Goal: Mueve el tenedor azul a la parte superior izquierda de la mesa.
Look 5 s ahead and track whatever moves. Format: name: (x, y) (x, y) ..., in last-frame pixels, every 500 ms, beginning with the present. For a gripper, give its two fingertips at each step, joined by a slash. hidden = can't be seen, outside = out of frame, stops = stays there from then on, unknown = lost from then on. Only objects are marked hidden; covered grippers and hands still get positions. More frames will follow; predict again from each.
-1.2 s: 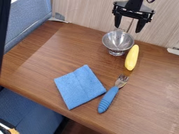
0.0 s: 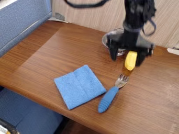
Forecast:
blue-handled fork: (112, 94) (112, 94) (114, 96) (115, 96) (116, 99) (115, 98) (103, 70) (86, 42) (73, 35) (67, 37) (67, 37)
black robot gripper: (114, 60)/(138, 66) (108, 90)/(131, 99) (100, 101)/(122, 109) (102, 103)/(117, 109) (105, 106)/(118, 112) (104, 103)/(117, 110) (95, 75)/(109, 79) (79, 47)/(92, 48) (68, 40)/(79, 40) (62, 42)/(73, 41) (60, 43)/(72, 42)

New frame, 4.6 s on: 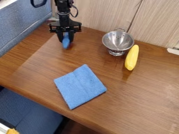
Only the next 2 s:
black robot gripper: (61, 42)/(71, 42) (59, 43)/(72, 42) (57, 44)/(73, 43) (58, 38)/(75, 38) (51, 36)/(70, 35)

